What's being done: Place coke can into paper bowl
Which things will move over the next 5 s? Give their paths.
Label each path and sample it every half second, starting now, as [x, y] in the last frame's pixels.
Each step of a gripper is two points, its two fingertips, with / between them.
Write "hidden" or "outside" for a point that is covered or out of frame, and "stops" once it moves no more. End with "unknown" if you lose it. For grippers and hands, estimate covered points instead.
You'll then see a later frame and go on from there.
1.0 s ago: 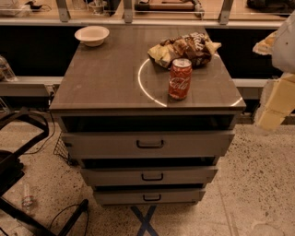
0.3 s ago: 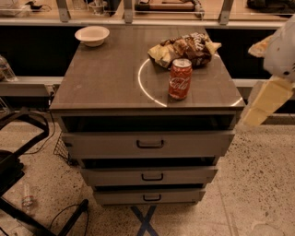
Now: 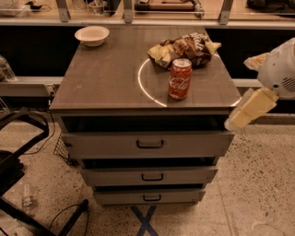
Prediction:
red Coca-Cola can: [180, 79] [180, 79] [180, 79] [180, 79] [180, 79] [180, 79] [175, 82] [172, 83] [171, 84] [176, 42] hidden
robot gripper: [228, 126]/[245, 63] [212, 100]/[239, 49] [203, 92]/[234, 45] [193, 91]/[222, 49] [171, 90]/[196, 56] [163, 86]/[186, 56] [161, 77]/[173, 59] [160, 76]/[169, 61] [158, 77]/[166, 62] [163, 31]/[170, 19] outside

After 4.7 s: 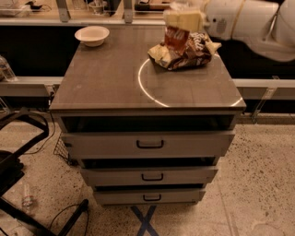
red Coca-Cola can: [178, 28] hidden hidden hidden hidden [130, 3] [125, 13] [123, 22] [121, 24] [125, 25] [128, 26]
robot gripper: [165, 16]/[171, 5] outside outside outside outside outside [112, 1]/[120, 0] [109, 8]/[118, 3] [108, 10]/[118, 5] [112, 11]/[122, 5] [116, 13]/[126, 8]

